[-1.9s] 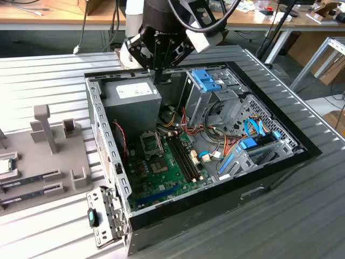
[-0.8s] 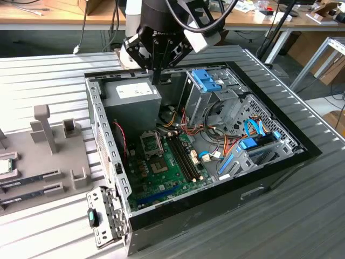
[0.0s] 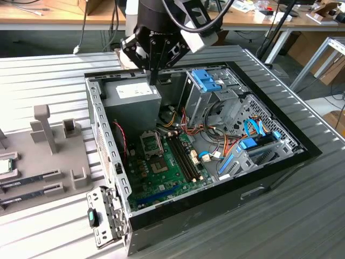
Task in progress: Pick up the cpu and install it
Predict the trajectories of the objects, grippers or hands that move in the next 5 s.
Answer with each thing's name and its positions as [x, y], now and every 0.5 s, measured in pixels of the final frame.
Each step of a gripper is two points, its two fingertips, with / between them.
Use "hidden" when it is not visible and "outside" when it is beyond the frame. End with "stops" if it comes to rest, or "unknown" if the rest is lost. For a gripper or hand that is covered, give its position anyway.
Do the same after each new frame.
gripper: [152, 82]/[151, 82] [150, 82]/[149, 82] [148, 82]/[147, 82] [145, 83]/[145, 83] [144, 83]/[143, 83] [142, 83]/[141, 83] [140, 83]/[140, 83] [138, 83]/[137, 84] [136, 84]/[135, 84] [133, 84]/[132, 84] [130, 84]/[129, 85]

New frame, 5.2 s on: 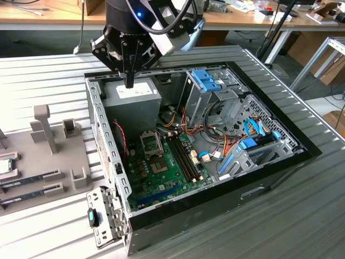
gripper: [129, 85]/[128, 85] [127, 85]/[127, 85] [125, 85]/[124, 85] [123, 85]/[122, 85] [122, 85]/[121, 86] [120, 86]/[119, 86] [117, 86]/[116, 86] [114, 86]/[113, 87] [112, 87]/[111, 87] [109, 87]/[108, 87] [107, 87]/[107, 87]

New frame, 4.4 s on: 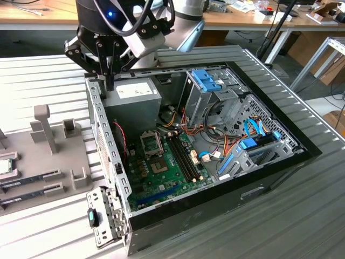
gripper: [109, 87]/[109, 87] [108, 87]/[107, 87] [106, 88]/[105, 88] [103, 88]/[102, 88] [101, 88]/[100, 88] [98, 88]/[98, 88] [95, 89]/[94, 89] [92, 89]/[92, 89] [91, 89]/[90, 89] [89, 90]/[88, 90] [87, 90]/[86, 90]

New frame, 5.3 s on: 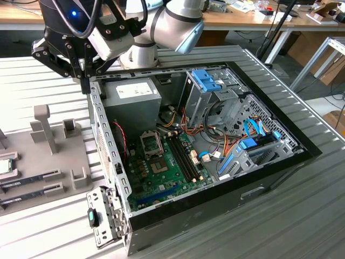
gripper: [86, 90]/[85, 90] [83, 90]/[83, 90] [81, 91]/[80, 91] [78, 91]/[78, 91] [76, 91]/[76, 91] [74, 91]/[73, 92] [71, 92]/[70, 92] [69, 92]/[68, 92] [66, 92]/[66, 92] [64, 93]/[64, 93] [62, 93]/[62, 93]

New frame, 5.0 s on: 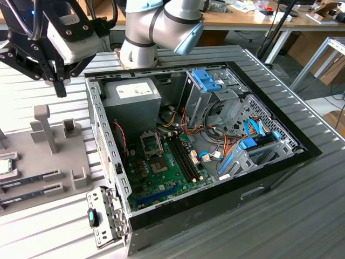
gripper: [62, 93]/[62, 93] [60, 93]/[59, 93] [58, 94]/[57, 94] [56, 94]/[55, 94] [54, 94]/[53, 94] [52, 94]/[52, 94] [50, 94]/[50, 95] [46, 95]/[46, 95] [44, 95]/[44, 95] [43, 95]/[42, 96] [41, 96]/[40, 96]

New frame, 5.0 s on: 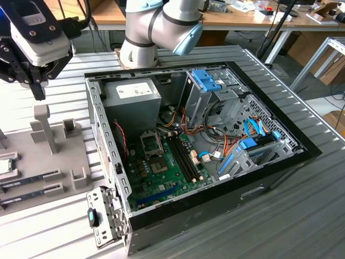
gripper: [41, 96]/[40, 96] [38, 96]/[37, 96] [36, 96]/[35, 96] [33, 97]/[32, 97] [30, 97]/[30, 97] [27, 97]/[27, 98] [25, 98]/[24, 98] [23, 98]/[22, 98] [21, 98]/[20, 98] [19, 99]/[18, 99] [17, 99]/[16, 99]

